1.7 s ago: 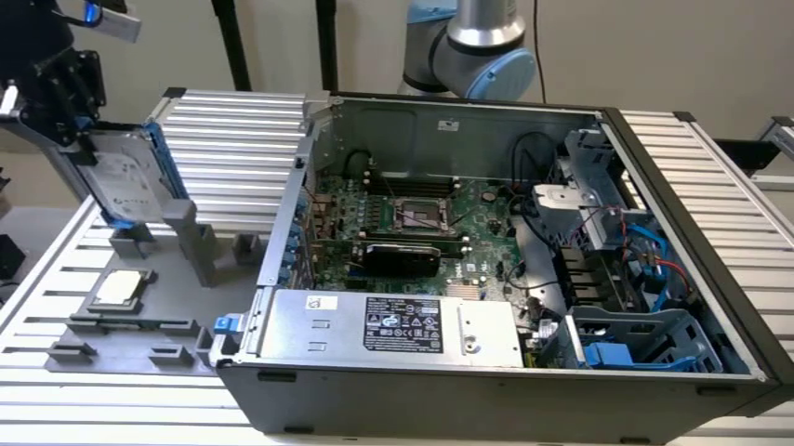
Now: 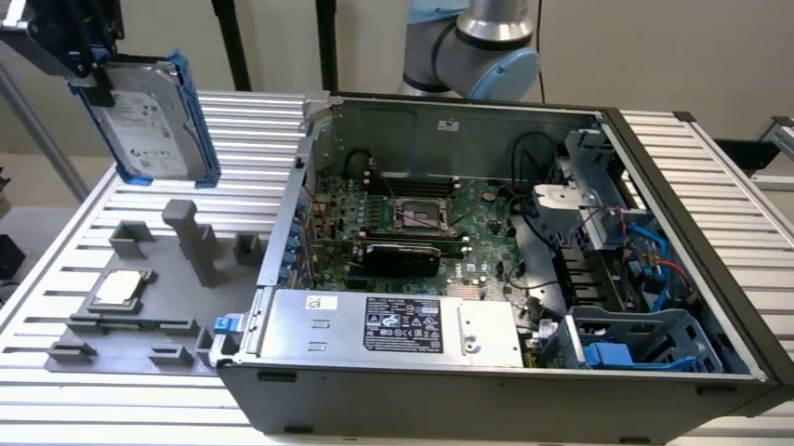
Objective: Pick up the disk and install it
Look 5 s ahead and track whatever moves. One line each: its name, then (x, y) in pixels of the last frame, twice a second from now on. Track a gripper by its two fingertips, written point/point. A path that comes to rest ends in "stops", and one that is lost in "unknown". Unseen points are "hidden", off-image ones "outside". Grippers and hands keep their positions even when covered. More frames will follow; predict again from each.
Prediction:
hard disk in blue caddy: (149, 120) (163, 105) (176, 91) (190, 76) (210, 67) (243, 68) (270, 72) (297, 77) (324, 83) (350, 90) (372, 97)
gripper: (109, 97)/(109, 97) (120, 79)/(120, 79) (132, 59)/(132, 59) (146, 41)/(146, 41) (167, 35)/(167, 35) (201, 36)/(201, 36) (235, 42)/(235, 42) (260, 48)/(260, 48) (287, 54)/(287, 54) (312, 61)/(312, 61) (335, 68)/(335, 68)

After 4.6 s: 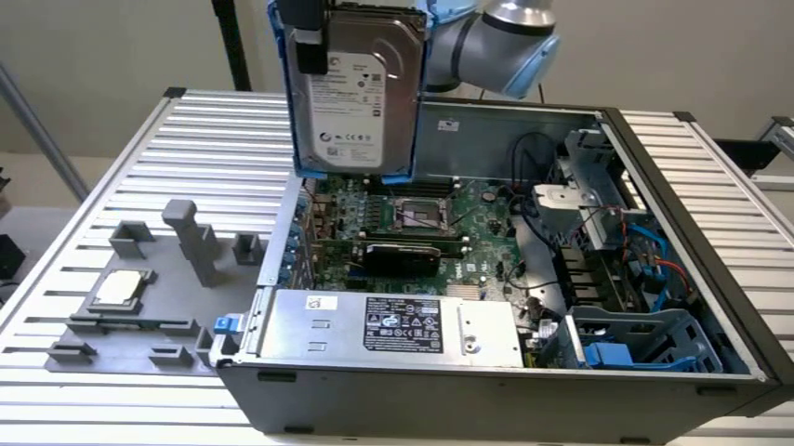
hard disk in blue caddy: (355, 92) (376, 98) (398, 104) (419, 110) (445, 118) (472, 127) (496, 135) (523, 145) (554, 156) (585, 166) (615, 177)
gripper: (317, 63)/(317, 63) (340, 69)/(340, 69) (362, 76)/(362, 76) (385, 83)/(385, 83) (408, 90)/(408, 90) (433, 98)/(433, 98) (458, 106)/(458, 106) (485, 115)/(485, 115) (514, 125)/(514, 125) (544, 135)/(544, 135) (576, 145)/(576, 145)

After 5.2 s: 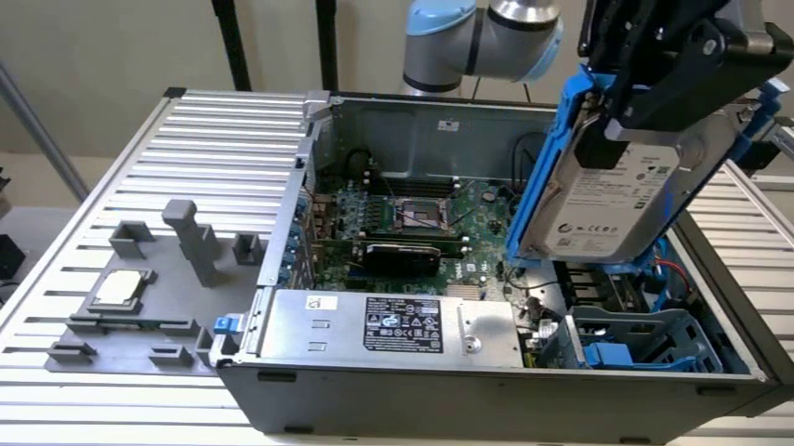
hard disk in blue caddy: (628, 181) (651, 194) (674, 207) (697, 220) (712, 229) (716, 232) (720, 235) (724, 238) (728, 242) (721, 248) (712, 255)
gripper: (588, 150)/(588, 150) (619, 161)/(619, 161) (650, 174)/(650, 174) (679, 188)/(679, 188) (705, 202)/(705, 202) (714, 210)/(714, 210) (715, 210)/(715, 210) (715, 210)/(715, 210) (715, 210)/(715, 210) (708, 216)/(708, 216) (698, 226)/(698, 226)

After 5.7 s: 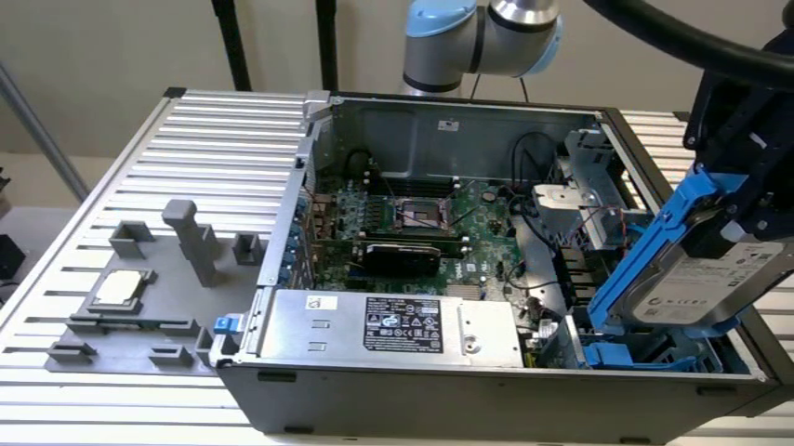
hard disk in blue caddy: (706, 264) (702, 264) (696, 264) (688, 266) (684, 269) (681, 271) (678, 273) (674, 277) (669, 282) (664, 287) (659, 294)
gripper: (691, 235)/(691, 235) (690, 236)/(690, 236) (681, 236)/(681, 236) (675, 239)/(675, 239) (671, 244)/(671, 244) (667, 247)/(667, 247) (666, 250)/(666, 250) (664, 253)/(664, 253) (659, 258)/(659, 258) (653, 264)/(653, 264) (647, 270)/(647, 270)

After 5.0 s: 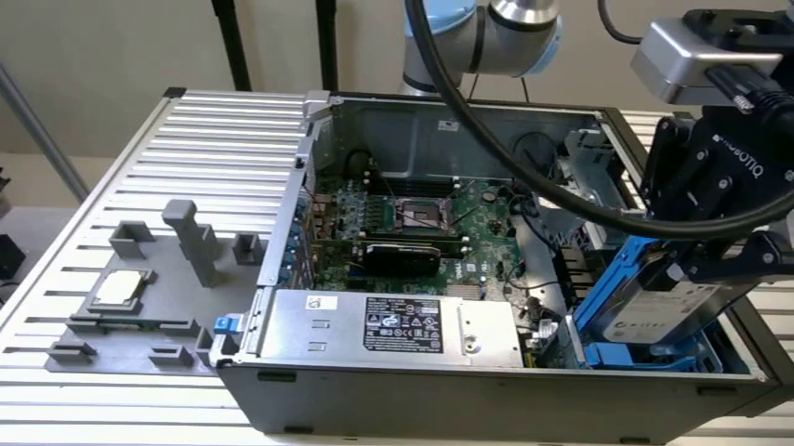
hard disk in blue caddy: (659, 294) (653, 299) (649, 304) (644, 310) (639, 314) (635, 319) (630, 323) (625, 331) (620, 338) (615, 346) (615, 346)
gripper: (647, 270)/(647, 270) (641, 277)/(641, 277) (635, 284)/(635, 284) (630, 290)/(630, 290) (625, 296)/(625, 296) (619, 302)/(619, 302) (615, 307)/(615, 307) (610, 313)/(610, 313) (598, 268)/(635, 354) stops

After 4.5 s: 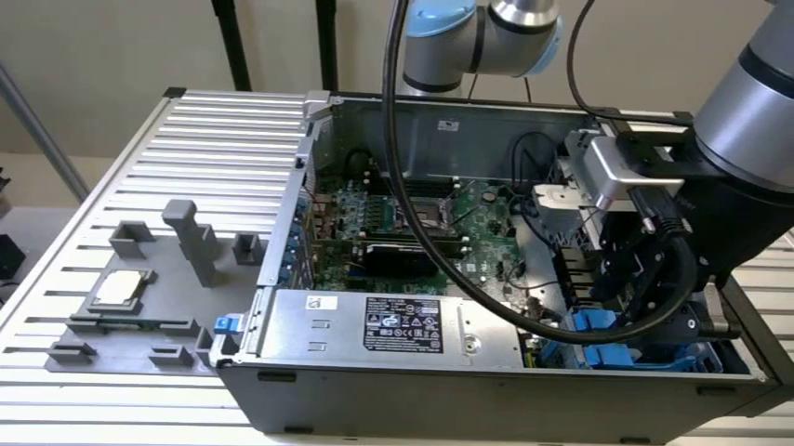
gripper: (598, 268)/(635, 354) (598, 268)/(635, 354) (598, 268)/(635, 354) (599, 267)/(636, 354) (610, 258)/(650, 345) (626, 242)/(672, 331) (662, 282)/(662, 282) (688, 281)/(688, 281) (698, 282)/(698, 282) (690, 283)/(690, 283) (680, 281)/(680, 281)

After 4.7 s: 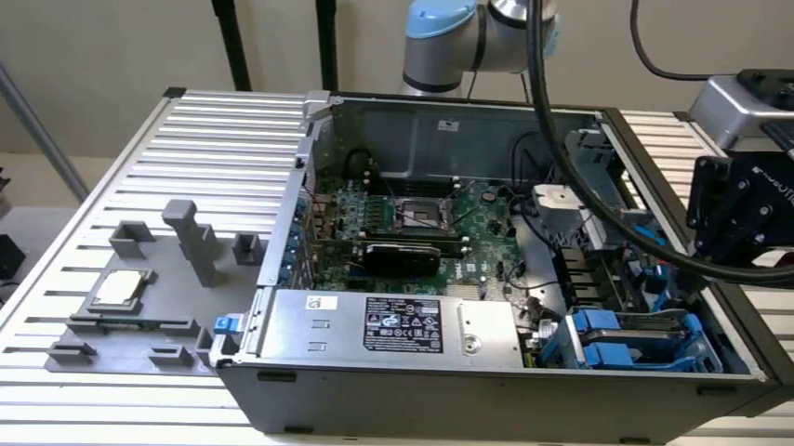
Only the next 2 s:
gripper: (686, 282)/(686, 282) (677, 281)/(677, 281) (670, 281)/(670, 281) (648, 240)/(695, 316) (635, 240)/(679, 316)

